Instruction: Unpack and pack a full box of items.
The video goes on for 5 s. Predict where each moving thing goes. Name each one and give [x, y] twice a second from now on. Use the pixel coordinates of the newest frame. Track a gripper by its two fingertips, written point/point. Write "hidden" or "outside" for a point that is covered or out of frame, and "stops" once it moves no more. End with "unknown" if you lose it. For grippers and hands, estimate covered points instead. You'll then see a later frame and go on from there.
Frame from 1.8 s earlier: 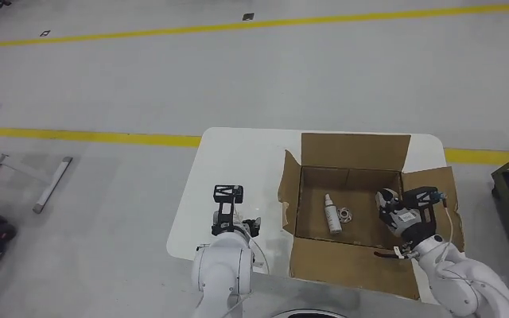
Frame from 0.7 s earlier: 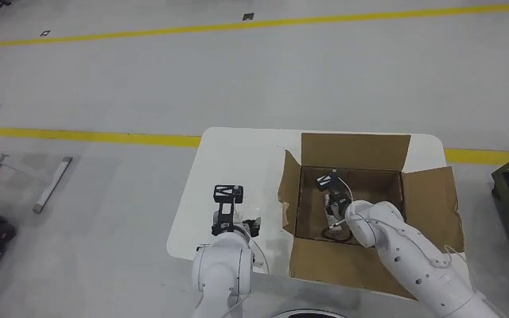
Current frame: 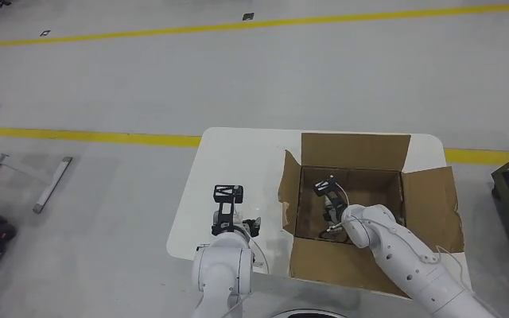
white spray bottle: [332, 215] [329, 214] [327, 213] [327, 202] [352, 183] [386, 171] [414, 165] [489, 185] [472, 218] hidden hidden
right gripper: [325, 211]/[338, 207] [324, 213]/[335, 209] [322, 213]/[333, 209] [321, 202]/[333, 198] [348, 181]/[361, 177] [382, 168]/[397, 163] [410, 161]/[425, 156] [489, 178]/[495, 175] [470, 220]/[482, 213] [446, 249]/[459, 242] [437, 254]/[451, 247]

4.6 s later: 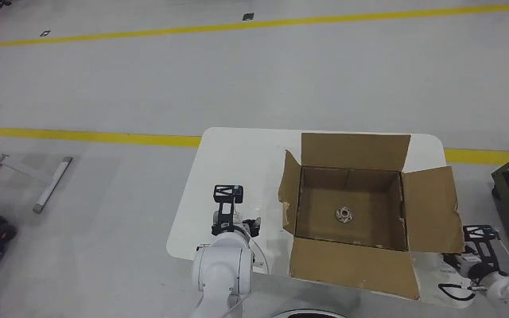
right gripper: [441, 254]/[455, 247] [435, 253]/[450, 247] [429, 253]/[445, 247] [440, 246]/[462, 230] [413, 221]/[428, 210] [386, 197]/[393, 190] [364, 197]/[371, 192] [356, 202]/[364, 196] [335, 212]/[345, 205] [336, 215]/[347, 207] [337, 218]/[348, 208]

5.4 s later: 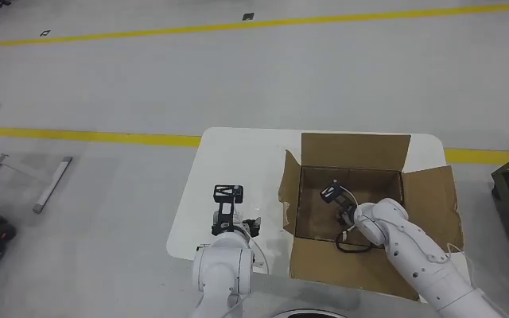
round metal flange: [344, 215] [344, 215] [343, 215] [342, 193] [361, 158] [369, 158] [445, 136] [460, 175] [474, 213] hidden hidden
right gripper: [338, 219]/[348, 209] [338, 219]/[348, 210] [337, 218]/[347, 210] [337, 193]/[347, 187] [356, 158]/[367, 152] [364, 157]/[375, 152] [442, 137]/[454, 132] [455, 176]/[466, 170] [468, 215]/[479, 208] [452, 246]/[462, 238] [439, 256]/[449, 249]

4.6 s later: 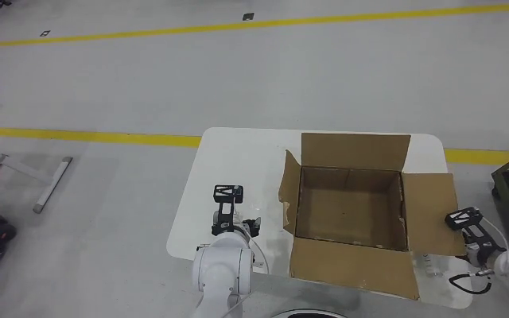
left gripper: [216, 211]/[258, 218] [216, 211]/[258, 218] [216, 211]/[258, 218] [216, 211]/[258, 218] [216, 211]/[258, 218] [216, 211]/[258, 218] [216, 211]/[258, 218] [219, 216]/[260, 225] [220, 227]/[255, 241] [221, 232]/[254, 246] [215, 234]/[249, 243]
right gripper: [450, 250]/[460, 242] [438, 256]/[449, 249] [436, 257]/[446, 250] [436, 258]/[448, 246] [451, 225]/[473, 208] [456, 167]/[485, 160] [431, 150]/[441, 148] [425, 149]/[433, 148] stops

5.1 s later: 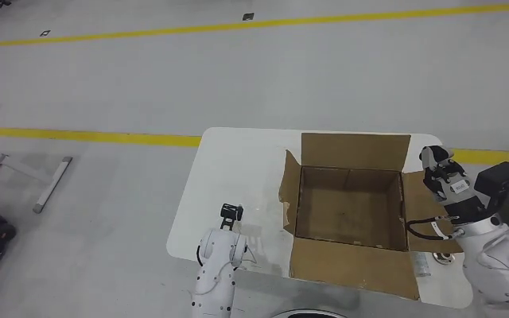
clear plastic bottle: [236, 227] [236, 227] [237, 226] [239, 223] [247, 211] [247, 207] [247, 207] [250, 196] [264, 169] [281, 165] [295, 171]
open cardboard box: [352, 208] [352, 208] [352, 208] [352, 208] [352, 208] [352, 208] [350, 209] [334, 211] [317, 212] [313, 214] [311, 216]
left gripper: [213, 235]/[247, 242] [212, 234]/[244, 242] [219, 233]/[243, 239] [226, 230]/[244, 234] [233, 217]/[253, 222] [235, 214]/[254, 219] [234, 214]/[254, 219] [237, 203]/[258, 209] [249, 179]/[272, 187] [266, 176]/[288, 184] [280, 182]/[301, 190]
right gripper: [425, 149]/[433, 148] [425, 149]/[433, 148] [426, 147]/[435, 145] [433, 146]/[445, 144] [457, 150]/[488, 151] [456, 176]/[479, 183] [437, 184]/[446, 188] [415, 186]/[420, 190] [396, 185]/[401, 189] [390, 187]/[395, 191] [389, 187]/[394, 191]

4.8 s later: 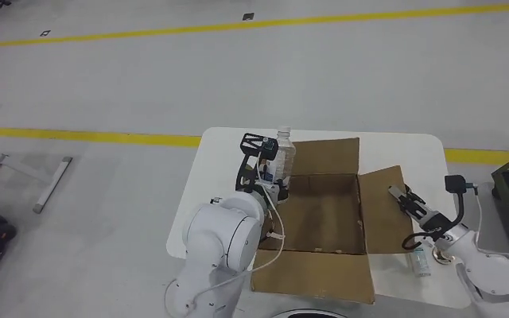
clear plastic bottle: [281, 165] [315, 179] [323, 192] [326, 202] [329, 217] [327, 221] [328, 225] [307, 225] [302, 228] stops
open cardboard box: [312, 215] [310, 216] [307, 216] [307, 216] [305, 216] [302, 219] [302, 221] [309, 222] stops
left gripper: [266, 176]/[288, 184] [301, 190]/[320, 198] [311, 199]/[327, 207] [315, 207]/[330, 215] [320, 217]/[332, 225] [319, 218]/[330, 225] [322, 220]/[337, 228] [312, 215]/[349, 227] [299, 210]/[338, 218] [296, 211]/[336, 219] [296, 223]/[317, 227]
right gripper: [390, 188]/[394, 192] [388, 187]/[392, 191] [386, 186]/[391, 190] [386, 184]/[391, 188] [384, 185]/[389, 189] [382, 187]/[387, 191] [379, 188]/[384, 192] [382, 188]/[387, 192] [414, 177]/[437, 180] [437, 198]/[467, 190] [447, 197]/[454, 192]

